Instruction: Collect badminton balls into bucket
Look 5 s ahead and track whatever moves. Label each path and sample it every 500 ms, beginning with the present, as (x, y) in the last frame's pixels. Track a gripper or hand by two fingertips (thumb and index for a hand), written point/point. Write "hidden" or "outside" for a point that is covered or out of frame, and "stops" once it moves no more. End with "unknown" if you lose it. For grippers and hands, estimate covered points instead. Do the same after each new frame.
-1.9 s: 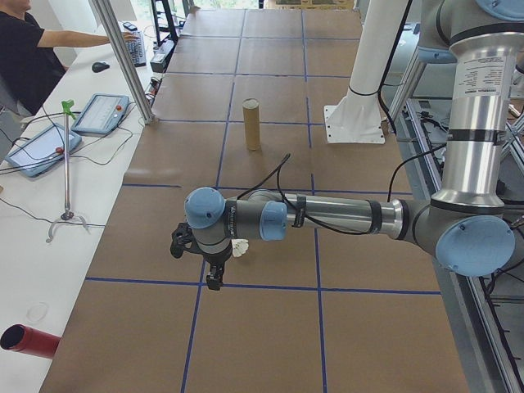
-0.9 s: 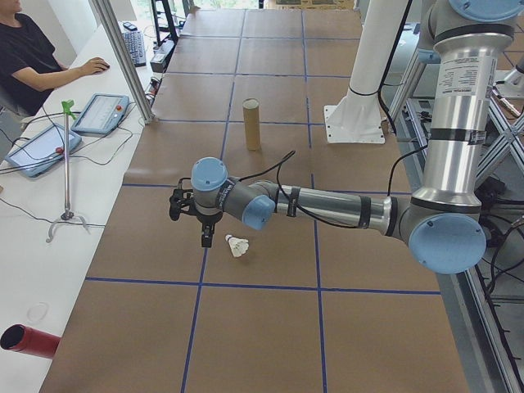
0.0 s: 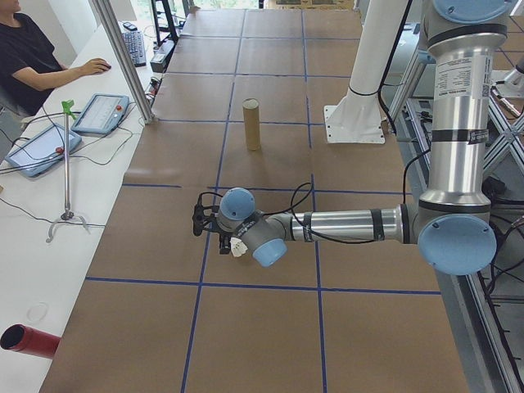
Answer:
white shuttlecock: (237, 246) (237, 246) (237, 246) (237, 245) (237, 245) (237, 244) (237, 223) (235, 197) (234, 170) (237, 150) (241, 131)
black robot gripper: (224, 253)/(227, 242) (235, 263)/(234, 248) (246, 263)/(239, 247) (248, 256)/(241, 245) (246, 252)/(241, 244) (244, 247)/(241, 243) (243, 226)/(240, 222) (241, 200)/(238, 195) (239, 173)/(237, 169) (240, 152)/(237, 148) (243, 131)/(241, 128)
person's hand: (103, 63)/(111, 66) (84, 53)/(91, 54) (71, 54)/(77, 56) outside outside outside outside outside outside outside outside

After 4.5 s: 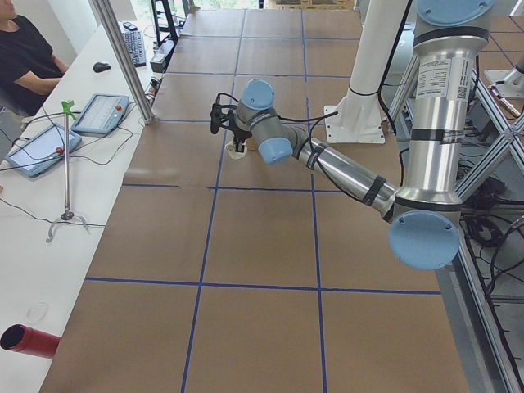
white shuttlecock: (237, 150) (241, 131) (244, 112) (247, 94) (241, 86) (239, 83) (244, 87) (249, 92) (251, 103) stops
black robot gripper: (240, 151)/(237, 148) (243, 131)/(241, 128) (247, 111)/(245, 108) (249, 92)/(248, 89) (245, 86)/(243, 84) (244, 83)/(242, 82) (249, 88)/(247, 86) (254, 92)/(251, 90) (257, 92)/(247, 95) (248, 101)/(237, 108) (239, 111)/(226, 122)

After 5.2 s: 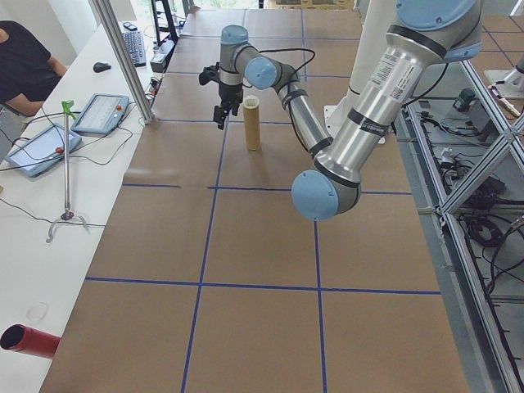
black robot gripper: (234, 115)/(221, 129) (214, 152)/(201, 170) (200, 189)/(188, 210) (206, 228)/(196, 246) (211, 266)/(205, 281) (214, 291)/(210, 303) (213, 289)/(209, 300) (212, 287)/(208, 298) stops

